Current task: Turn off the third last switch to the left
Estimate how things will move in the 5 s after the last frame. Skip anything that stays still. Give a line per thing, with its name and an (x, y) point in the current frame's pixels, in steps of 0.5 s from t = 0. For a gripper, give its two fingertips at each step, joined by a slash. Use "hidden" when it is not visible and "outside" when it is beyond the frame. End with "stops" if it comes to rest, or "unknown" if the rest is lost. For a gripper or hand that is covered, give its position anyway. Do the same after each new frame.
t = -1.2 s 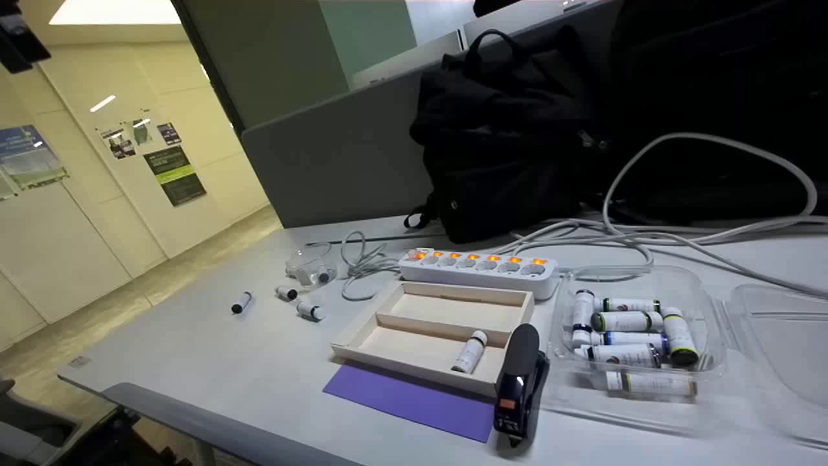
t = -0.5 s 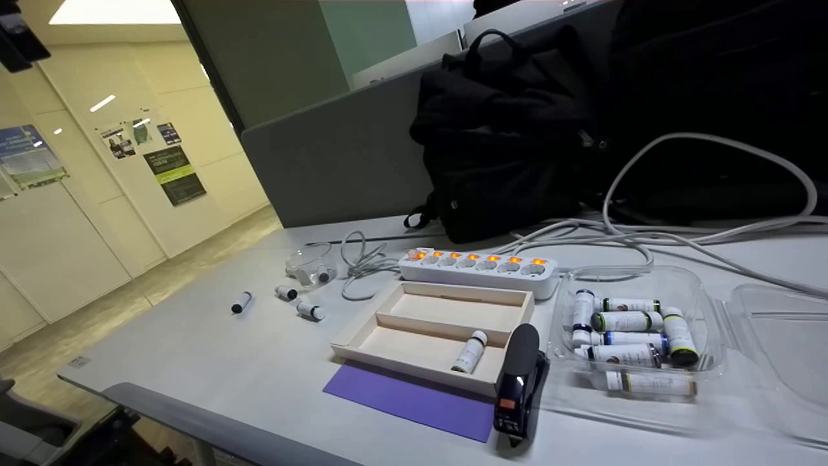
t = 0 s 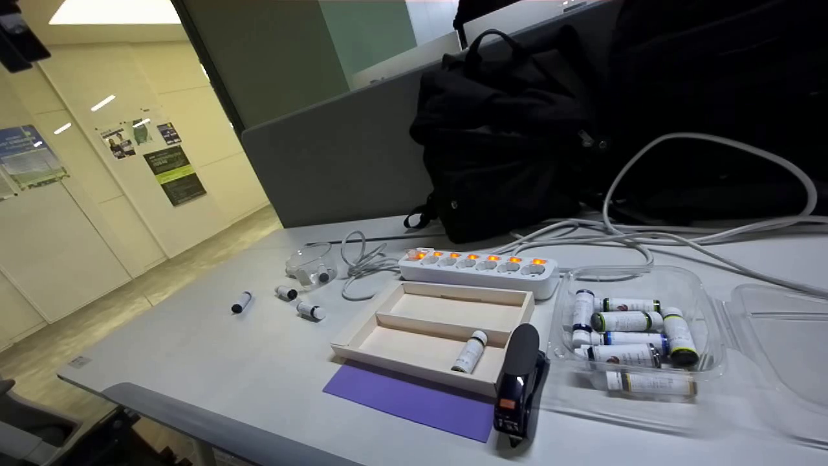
gripper: (40, 56)/(22, 66) (40, 56)/(22, 66) (47, 57)/(29, 68) (219, 110)/(191, 120) (364, 137)/(332, 156) (382, 137)/(349, 156) (394, 137)/(363, 153) (435, 183)/(421, 184) (428, 224)/(428, 224) (454, 237)/(454, 237) (461, 254)/(460, 254)

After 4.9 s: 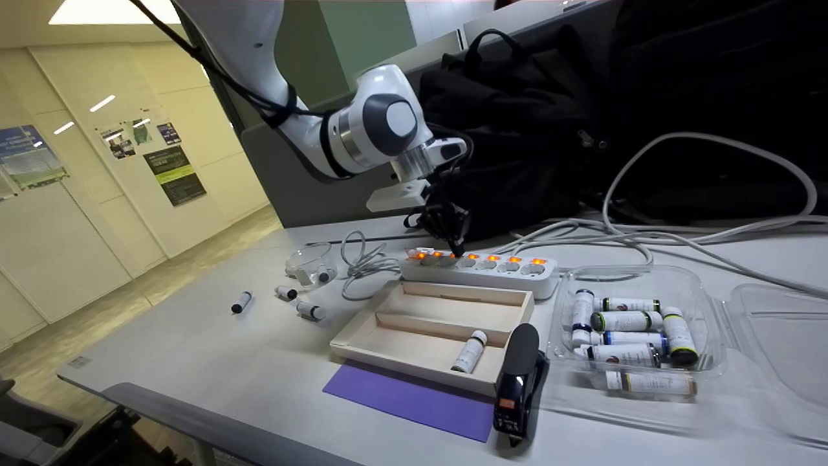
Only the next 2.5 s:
gripper: (461, 254)/(461, 254) (458, 249)/(458, 249) (455, 252)/(454, 252) (453, 254)/(452, 254) (443, 204)/(441, 204) (428, 135)/(407, 142)

